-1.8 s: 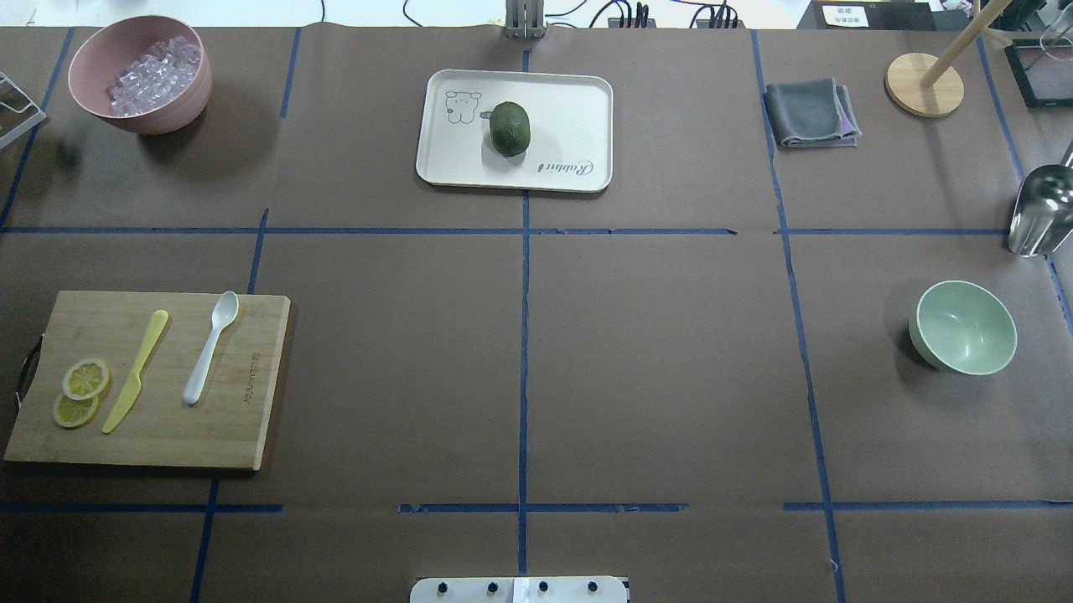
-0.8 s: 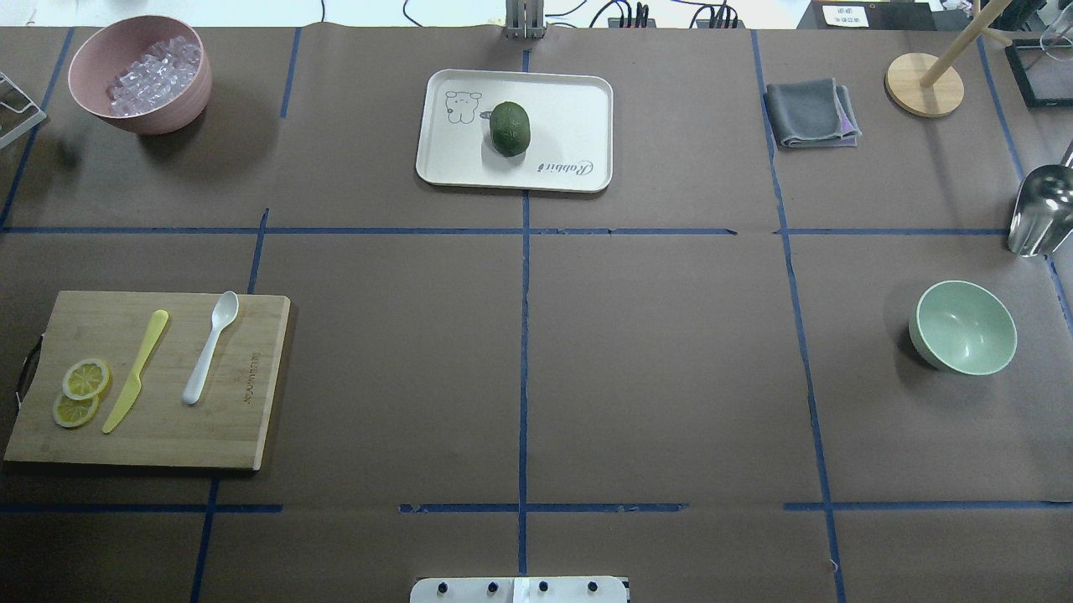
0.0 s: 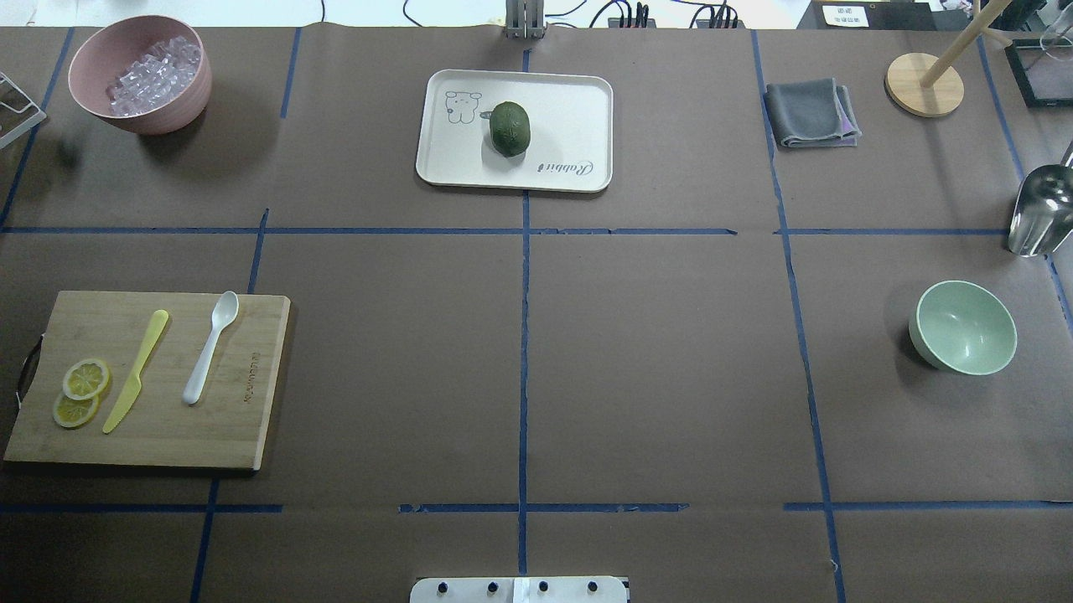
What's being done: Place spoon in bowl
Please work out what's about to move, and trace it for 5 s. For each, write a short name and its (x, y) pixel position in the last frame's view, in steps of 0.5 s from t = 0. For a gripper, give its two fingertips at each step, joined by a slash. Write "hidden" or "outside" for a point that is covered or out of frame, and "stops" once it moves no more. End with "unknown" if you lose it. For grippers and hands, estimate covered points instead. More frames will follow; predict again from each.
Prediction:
light green bowl: (964, 327) (964, 327) (964, 327) (964, 327) (964, 327) (969, 330) (947, 291) (807, 268) (621, 293) (519, 332) (521, 337)
robot's right gripper: outside outside (1071, 275)/outside (985, 313)/(1044, 317) (978, 332)/(1034, 336) (996, 339)/(1006, 340) (1001, 307)/(1004, 308) (837, 279)/(839, 280) (629, 320)/(632, 321) (562, 347)/(565, 347) (564, 352)/(567, 353)

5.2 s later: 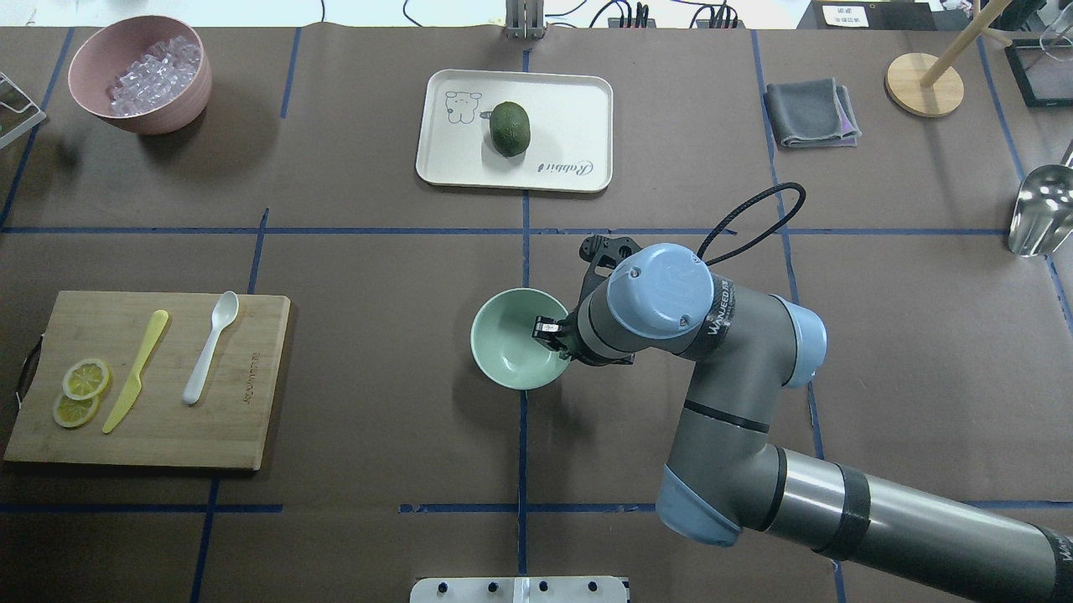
robot's left gripper: outside outside outside outside (18, 284)/(92, 289) (106, 319)/(176, 322) (172, 331)/(235, 333) (175, 337)/(236, 340) (180, 346)/(241, 350) (183, 349)/(241, 352) (194, 351)/(230, 353)
robot's right gripper: (564, 353)/(568, 354) (552, 350)/(571, 355) (539, 303)/(600, 324) (649, 237)/(721, 242) (831, 187)/(902, 172) (977, 201)/(1046, 182) (1055, 225)/outside stops

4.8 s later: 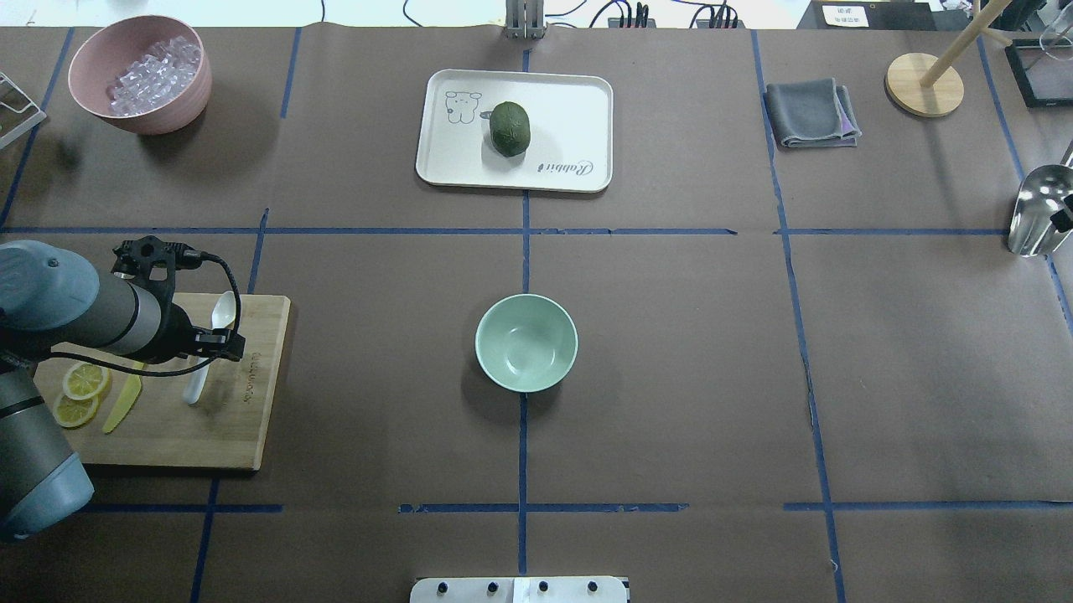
white plastic spoon: (211, 347) (210, 347) (210, 347) (211, 348) (239, 342) (340, 338) (495, 380) (508, 374) (522, 369) (531, 365) (531, 365)
robot's left gripper: (186, 350)/(237, 353) (198, 351)/(226, 353) (198, 352)/(223, 353) (206, 354)/(217, 354) (211, 357)/(224, 357) (348, 342)/(362, 341) (492, 381)/(506, 378) (532, 374)/(545, 371) (519, 374)/(554, 366) (445, 354)/(517, 344) (244, 287)/(321, 293)
robot's right gripper: (1058, 224)/outside (1057, 224)/outside (1058, 226)/outside (1059, 227)/outside (1063, 227)/outside (1071, 228)/outside (1071, 228)/outside (1071, 228)/outside (1071, 227)/outside outside outside

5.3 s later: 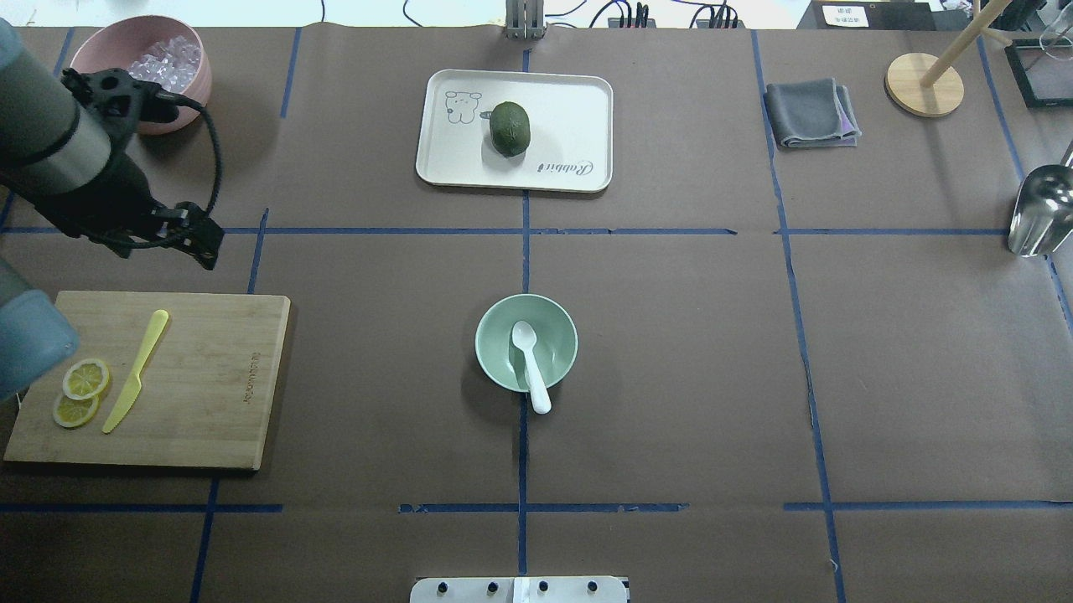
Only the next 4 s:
robot's left gripper: (132, 251)/(210, 262) outside outside outside outside outside stops

